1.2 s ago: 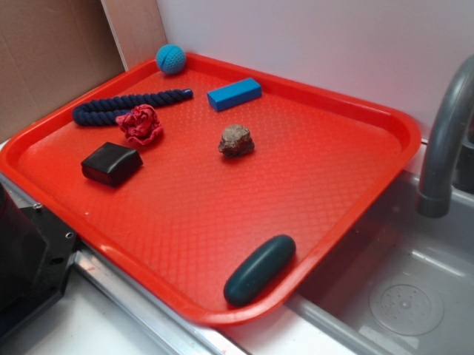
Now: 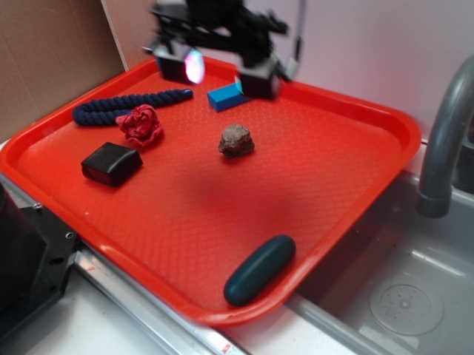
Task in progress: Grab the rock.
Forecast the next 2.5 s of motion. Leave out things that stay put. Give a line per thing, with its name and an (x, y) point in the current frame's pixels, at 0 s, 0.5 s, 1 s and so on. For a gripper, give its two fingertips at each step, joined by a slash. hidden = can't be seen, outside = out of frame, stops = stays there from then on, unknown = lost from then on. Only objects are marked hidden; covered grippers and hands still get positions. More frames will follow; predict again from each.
brown rock: (236, 141) (235, 141) (224, 141) hidden hidden hidden
robot's right gripper: (194, 86)/(256, 97) (223, 128)/(269, 151) (223, 138)/(255, 154) (210, 93)/(240, 113) outside outside

